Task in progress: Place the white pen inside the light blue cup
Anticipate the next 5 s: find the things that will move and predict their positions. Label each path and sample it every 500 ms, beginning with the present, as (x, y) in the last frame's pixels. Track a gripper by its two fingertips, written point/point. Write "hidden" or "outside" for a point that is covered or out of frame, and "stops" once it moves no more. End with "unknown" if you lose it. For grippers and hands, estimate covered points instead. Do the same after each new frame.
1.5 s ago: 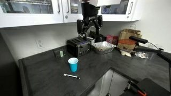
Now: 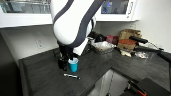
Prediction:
white pen: (72, 76) (72, 76) (72, 76) (72, 76) (72, 76) (72, 77) (71, 75) (69, 72) (67, 66) (70, 59) (73, 52)
gripper: (71, 60)/(65, 69) (66, 67)/(62, 76) (64, 71)/(60, 80) (65, 69)/(61, 77) (66, 71)/(62, 78) (65, 75)/(64, 78) (64, 72)/(63, 74) (60, 72)/(59, 74) (56, 59)/(56, 61) (67, 44)/(66, 45) (70, 43)/(70, 44)

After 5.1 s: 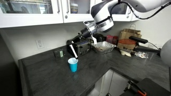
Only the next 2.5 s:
white pen: (74, 51) (71, 51) (70, 51) (71, 56) (71, 60) (68, 66)
light blue cup: (73, 65) (73, 65) (73, 65) (73, 65) (73, 65) (69, 65)
gripper: (70, 44)/(69, 44) (67, 44)/(67, 45) (67, 44)/(67, 45) (68, 49)/(68, 50) (68, 53)/(68, 54) (69, 51)/(69, 53)

